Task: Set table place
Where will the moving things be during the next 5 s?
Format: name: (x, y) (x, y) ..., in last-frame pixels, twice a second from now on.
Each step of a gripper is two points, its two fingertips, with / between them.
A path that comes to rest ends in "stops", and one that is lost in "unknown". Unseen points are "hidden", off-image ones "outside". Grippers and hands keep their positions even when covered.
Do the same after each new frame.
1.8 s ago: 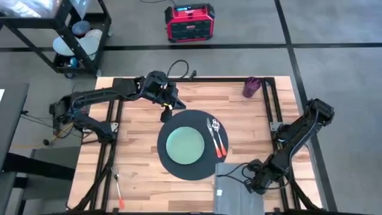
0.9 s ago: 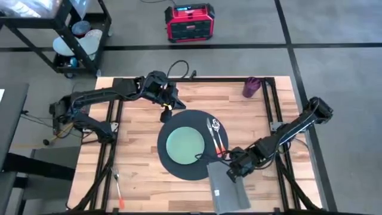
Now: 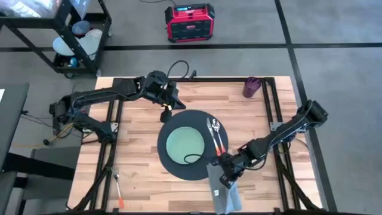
left gripper: (184, 109)/(186, 107) (184, 109)/(186, 107) (184, 109)/(186, 107) (184, 109)/(186, 107) (176, 118)/(178, 116) (154, 140)/(157, 138) (132, 162)/(137, 160) (123, 186)/(132, 183) (118, 201)/(131, 198) (115, 198)/(128, 196) (113, 193)/(124, 191)
right gripper: (227, 185)/(230, 187) (227, 185)/(230, 187) (225, 186)/(228, 188) (225, 183)/(231, 186) (227, 181)/(234, 185) (232, 181)/(239, 186) (237, 180)/(244, 186) (239, 182)/(247, 188) (241, 183)/(249, 189) stops

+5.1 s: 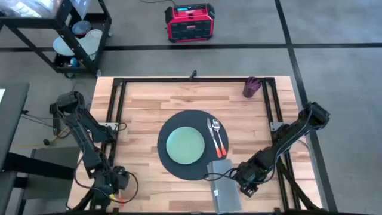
orange-handled fork: (118, 189) (118, 189) (123, 186) (128, 184) (134, 177) (133, 167) (133, 162) (133, 158) stops
left gripper: (113, 193)/(124, 191) (118, 192)/(121, 191) (124, 190)/(127, 189) (130, 187)/(132, 185) (136, 179)/(138, 177) (135, 168)/(135, 165) (135, 163)/(134, 160) (135, 158)/(133, 155) stops
right gripper: (242, 186)/(250, 192) (245, 190)/(254, 196) (245, 190)/(253, 196) (245, 190)/(253, 196) (245, 190)/(254, 196) (245, 191)/(253, 196) (244, 191)/(252, 196) (243, 191)/(251, 196) (243, 191)/(251, 196) (245, 191)/(253, 197) (247, 192)/(255, 198)

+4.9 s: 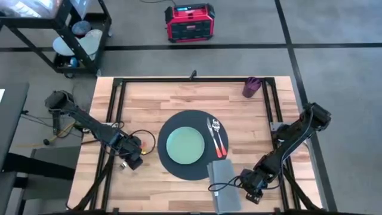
orange-handled fork: (133, 156) (129, 155) (129, 154) (131, 153) (142, 151) (162, 150) (184, 147) (204, 163) (214, 178) (216, 187) (223, 189)
left gripper: (135, 156)/(133, 153) (133, 154)/(131, 152) (133, 153)/(131, 151) (135, 152)/(134, 150) (146, 152)/(146, 150) (164, 153)/(165, 150) (186, 150)/(188, 148) (205, 167)/(208, 166) (214, 182)/(217, 181) (215, 189)/(218, 189) (222, 191)/(225, 190)
right gripper: (247, 192)/(255, 198) (248, 193)/(256, 199) (247, 193)/(256, 198) (247, 192)/(256, 198) (251, 191)/(259, 197) (258, 189)/(266, 195) (264, 190)/(272, 196) stops

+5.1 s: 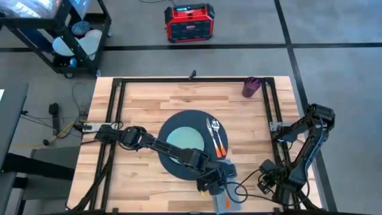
gray cloth napkin: (224, 187) (224, 187) (224, 187) (224, 187) (224, 187) (224, 187) (224, 187) (221, 186) (210, 186) (204, 186) (197, 186)
orange-handled fork: (224, 189) (220, 191) (220, 191) (220, 191) (220, 191) (220, 191) (220, 191) (217, 190) (206, 190) (199, 189) (193, 189)
left gripper: (223, 191)/(226, 190) (218, 191)/(223, 190) (216, 191)/(223, 188) (215, 192)/(225, 187) (217, 198)/(226, 189) (218, 198)/(227, 189) (219, 199)/(225, 193) (215, 197)/(218, 194) (205, 196)/(209, 194) (199, 196)/(202, 194) (192, 196)/(196, 194)
right gripper: (263, 189)/(272, 195) (263, 190)/(271, 196) (252, 190)/(260, 196) (244, 190)/(252, 196) (270, 165)/(278, 171) (277, 155)/(286, 160) (284, 169)/(293, 174) (285, 174)/(294, 179) (285, 177)/(294, 182) stops

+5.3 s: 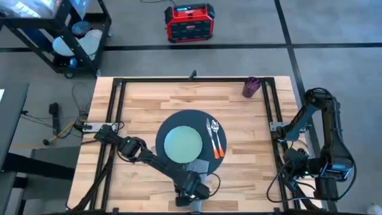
gray cloth napkin: (193, 186) (192, 186) (191, 186) (191, 186) (171, 192) (163, 185) (161, 180) (161, 176) (159, 168) (156, 154) (159, 143)
orange-handled fork: (189, 188) (187, 187) (186, 187) (186, 187) (167, 197) (159, 188) (157, 182) (157, 179) (155, 172) (153, 157) (157, 145)
dark round placemat: (191, 145) (191, 145) (191, 145) (191, 145) (188, 145) (188, 145) (188, 145) (188, 144) (189, 141) (191, 136) (194, 132)
light green plate: (183, 144) (183, 144) (183, 144) (183, 144) (180, 143) (180, 143) (180, 143) (180, 142) (181, 138) (183, 130) (186, 125)
left gripper: (188, 196)/(192, 193) (185, 196)/(189, 194) (183, 196)/(186, 194) (181, 199)/(184, 197) (162, 208)/(166, 205) (156, 201)/(160, 198) (154, 195)/(158, 193) (154, 191)/(158, 189) (152, 183)/(156, 180) (150, 167)/(154, 165) (155, 157)/(159, 154)

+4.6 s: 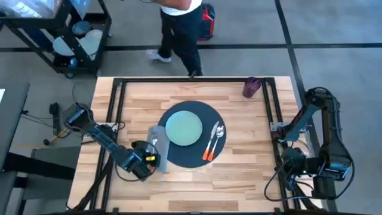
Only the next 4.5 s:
gray cloth napkin: (157, 149) (159, 141) (159, 141) (159, 141) (159, 141) (165, 159) (170, 161) stops
orange-handled fork: (153, 152) (158, 143) (158, 143) (158, 143) (158, 143) (163, 163) (167, 165) stops
dark round placemat: (192, 134) (194, 132) (194, 132) (194, 132) (194, 132) (199, 145) (202, 143) stops
light green plate: (184, 128) (186, 125) (186, 125) (186, 125) (186, 125) (193, 138) (196, 136) stops
orange-handled knife: (210, 141) (211, 141) (211, 141) (211, 141) (211, 141) (219, 149) (223, 146) stops
orange-handled spoon: (216, 143) (216, 143) (216, 143) (216, 143) (216, 143) (225, 153) (229, 148) stops
left gripper: (151, 162)/(155, 160) (156, 155)/(161, 152) (173, 165)/(178, 155) (174, 163)/(179, 155) (177, 160)/(180, 156) (187, 174)/(189, 171) (193, 174)/(195, 170) (188, 170)/(193, 161) (181, 188)/(191, 177) (168, 186)/(177, 177)

